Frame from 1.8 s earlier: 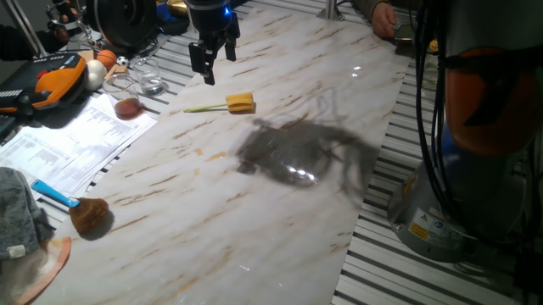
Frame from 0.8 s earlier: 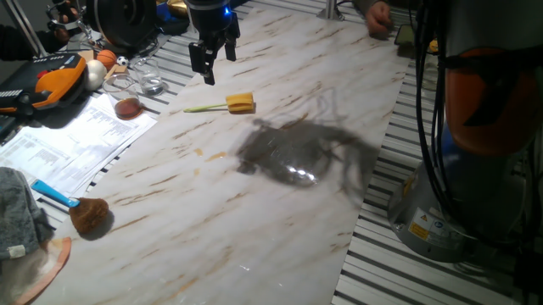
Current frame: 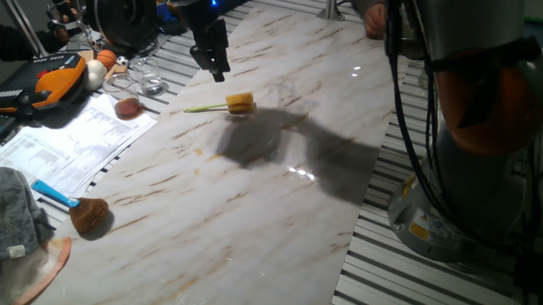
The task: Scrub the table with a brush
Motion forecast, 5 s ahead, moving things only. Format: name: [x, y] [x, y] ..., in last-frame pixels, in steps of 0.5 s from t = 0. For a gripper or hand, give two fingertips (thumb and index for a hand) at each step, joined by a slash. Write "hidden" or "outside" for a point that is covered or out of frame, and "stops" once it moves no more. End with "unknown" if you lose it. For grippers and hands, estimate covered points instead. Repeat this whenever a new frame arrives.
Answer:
human hand on the left: [65, 33]/[66, 12] [65, 32]/[67, 13] [65, 32]/[67, 13] [61, 29]/[64, 10] [52, 19]/[56, 5] [40, 6]/[44, 1] [37, 5]/[42, 1] outside outside outside outside
human hand on the right: [385, 26]/[382, 36] [387, 28]/[384, 37] [387, 28]/[384, 37] [391, 28]/[389, 38] [396, 27]/[394, 36] [399, 23]/[395, 33] [399, 20]/[395, 30] [391, 20]/[389, 30] outside outside outside
gripper: [218, 80]/[226, 69] [223, 76]/[223, 74] [223, 75]/[223, 75] [223, 75]/[223, 75] [222, 75]/[222, 75] [223, 75]/[223, 75] [223, 75]/[223, 75] [213, 82]/[216, 75] [204, 88]/[207, 81] [203, 91]/[205, 84] [204, 98]/[206, 87]

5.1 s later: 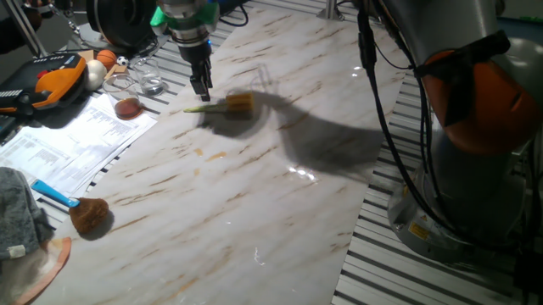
yellow sponge brush with green handle: [227, 105] [227, 105] [227, 105] [227, 105] [227, 105] [227, 105] [228, 104] [228, 106] [228, 113] [225, 122] [222, 127]
gripper: [205, 99]/[207, 87] [205, 97]/[208, 91] [204, 99]/[208, 88] [203, 104]/[206, 93] [205, 109]/[208, 98] [209, 110]/[211, 103] [210, 106]/[210, 104] [210, 105]/[211, 103] [211, 114]/[213, 112] [207, 119]/[210, 117] [205, 122]/[209, 121]

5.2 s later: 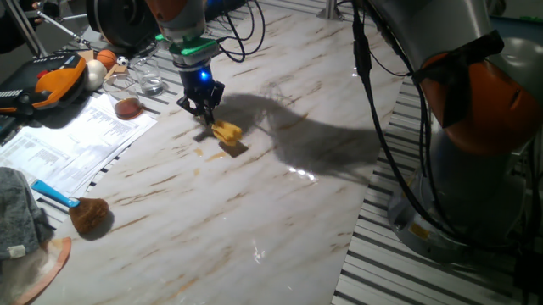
yellow sponge brush with green handle: [221, 129] [219, 130] [216, 130] [216, 130] [217, 130] [218, 133] [218, 138] [214, 140] [203, 142] [197, 140] [190, 145]
gripper: [205, 122]/[209, 121] [205, 118]/[209, 117] [206, 118]/[210, 117] [206, 119]/[210, 117] [206, 118]/[210, 117] [204, 123]/[208, 121] [208, 124]/[212, 123] [205, 126]/[209, 125] [197, 128]/[201, 127] [192, 125]/[196, 124] [188, 130]/[192, 129]

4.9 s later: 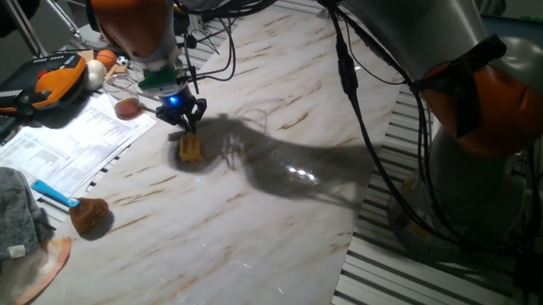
yellow sponge brush with green handle: [190, 144] [190, 151] [196, 153] [203, 155] [207, 149] [203, 144] [189, 143] [184, 147] [197, 149] [209, 150] [221, 146]
gripper: [188, 128]/[192, 128] [190, 136]/[194, 135] [195, 144]/[199, 143] [200, 142]/[203, 141] [202, 133]/[206, 132] [198, 129]/[202, 128] [189, 128]/[193, 128] [187, 131]/[190, 131] [196, 135]/[200, 135] [204, 136]/[208, 135] [213, 133]/[217, 132]

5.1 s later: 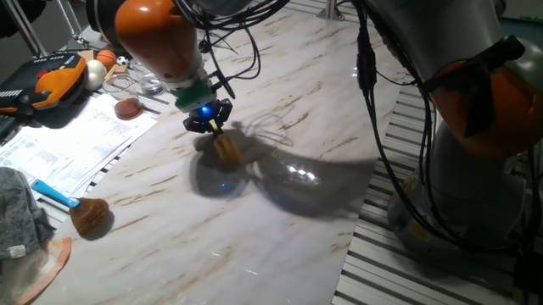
yellow sponge brush with green handle: [224, 145] [223, 147] [210, 158] [201, 159] [196, 151] [197, 146] [199, 139] [203, 134] [217, 130] [229, 128] [233, 131]
gripper: [215, 132]/[219, 131] [211, 136]/[215, 134] [204, 143]/[207, 142] [195, 146]/[199, 146] [196, 135]/[200, 134] [196, 129]/[200, 128] [198, 123]/[201, 123] [202, 120]/[205, 120] [214, 117]/[218, 116] [223, 118]/[227, 116] [222, 123]/[225, 121]

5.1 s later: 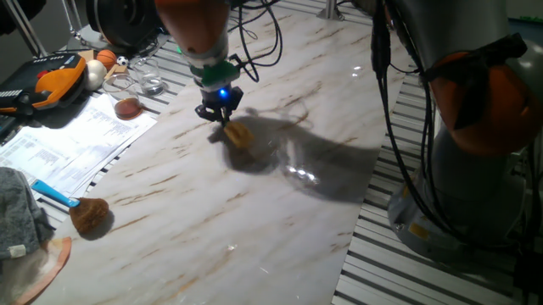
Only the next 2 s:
gripper: [222, 123]/[225, 121] [212, 125]/[223, 120] [212, 124]/[223, 119] [223, 114]/[223, 114] [227, 108]/[227, 108]

